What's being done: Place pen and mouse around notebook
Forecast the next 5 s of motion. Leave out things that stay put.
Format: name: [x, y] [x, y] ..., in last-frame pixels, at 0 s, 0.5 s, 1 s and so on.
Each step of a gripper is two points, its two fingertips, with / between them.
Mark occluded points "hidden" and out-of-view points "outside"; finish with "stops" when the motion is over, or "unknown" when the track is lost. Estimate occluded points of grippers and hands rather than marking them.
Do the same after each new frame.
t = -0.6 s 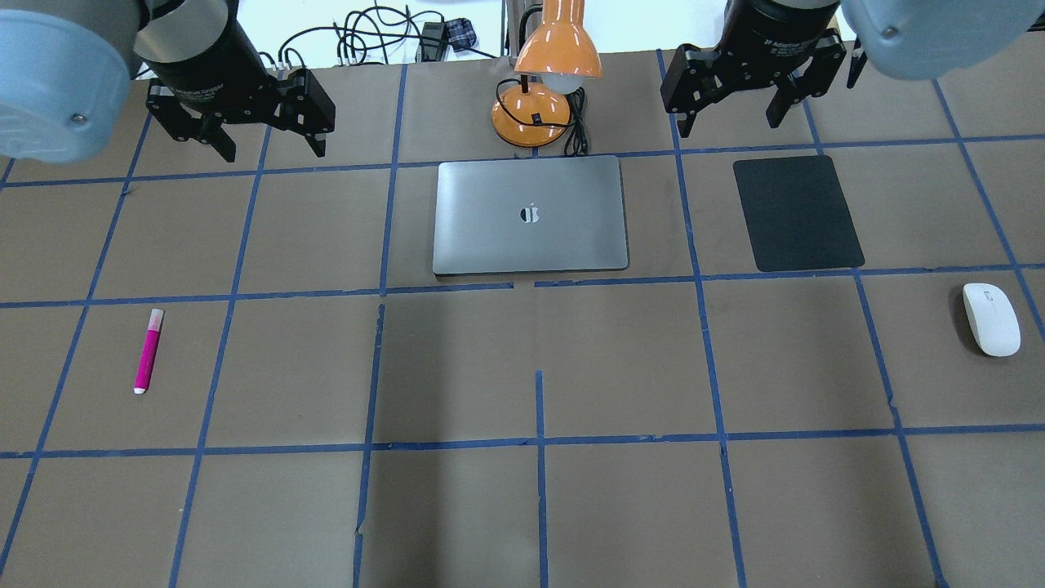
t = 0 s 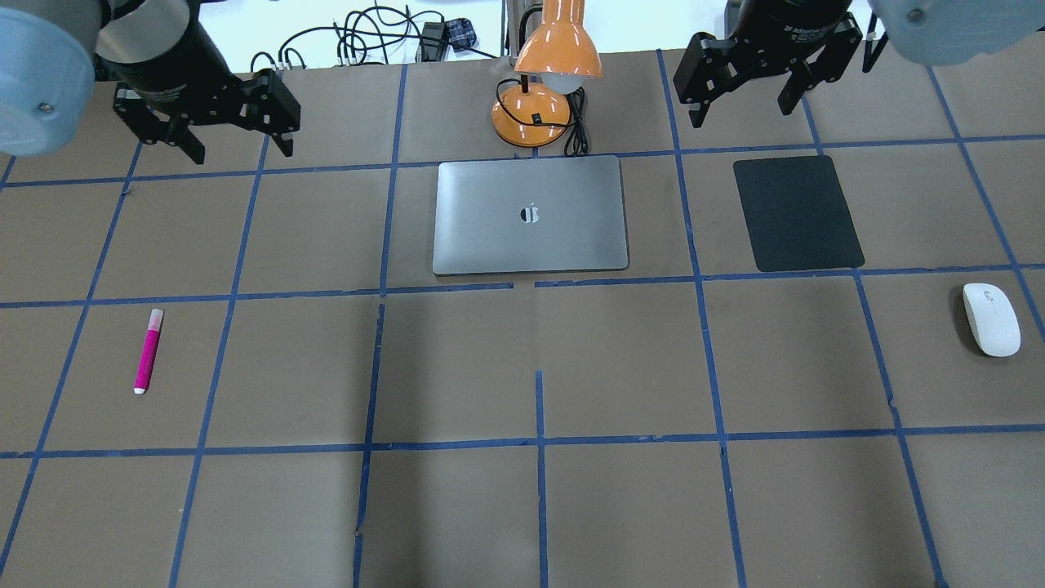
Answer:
pink pen: [149, 351] [149, 351] [149, 351] [152, 352] [158, 351] [203, 330] [293, 309] [418, 312] [512, 335] [547, 353] [542, 360]
white computer mouse: [991, 319] [991, 319] [991, 319] [991, 319] [991, 319] [991, 319] [991, 319] [982, 300] [965, 265] [912, 229] [849, 213]
robot's left gripper: [205, 159]/[285, 153] [139, 218]/[204, 220] [136, 277]/[190, 280] [133, 315]/[183, 313] [160, 326]/[171, 325] [165, 318]/[175, 317] [273, 293]/[282, 287] [434, 290]/[438, 281] [514, 330]/[516, 321] [514, 355]/[516, 345] [510, 360]/[514, 345]
robot's right gripper: [696, 123]/[777, 112] [725, 172]/[801, 165] [865, 225]/[936, 224] [950, 261]/[1017, 257] [966, 286]/[1028, 283] [961, 319]/[1022, 319] [961, 321]/[1017, 322] [972, 326]/[1013, 326] [962, 287]/[1004, 286] [867, 222]/[907, 220] [805, 213]/[843, 210]

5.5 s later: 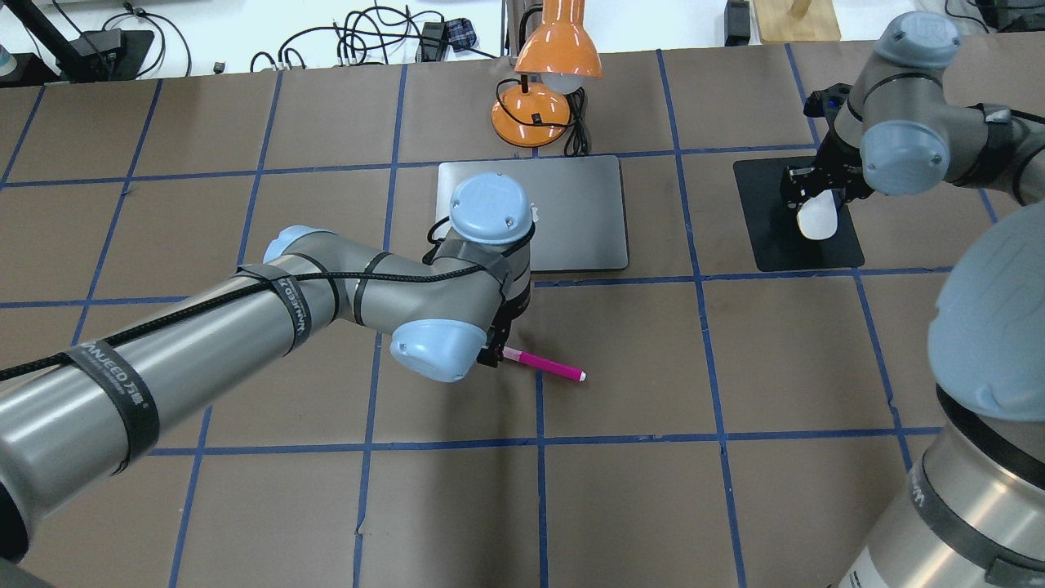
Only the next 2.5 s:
robot's left gripper: [497, 355]/[512, 312] [403, 278]/[459, 240] [271, 174]/[352, 162] [270, 133]/[350, 125] stops
robot's right gripper: [793, 214]/[830, 212] [786, 214]/[823, 213] [771, 185]/[827, 180] [705, 177]/[771, 164] [691, 192]/[772, 175] [703, 176]/[784, 162]

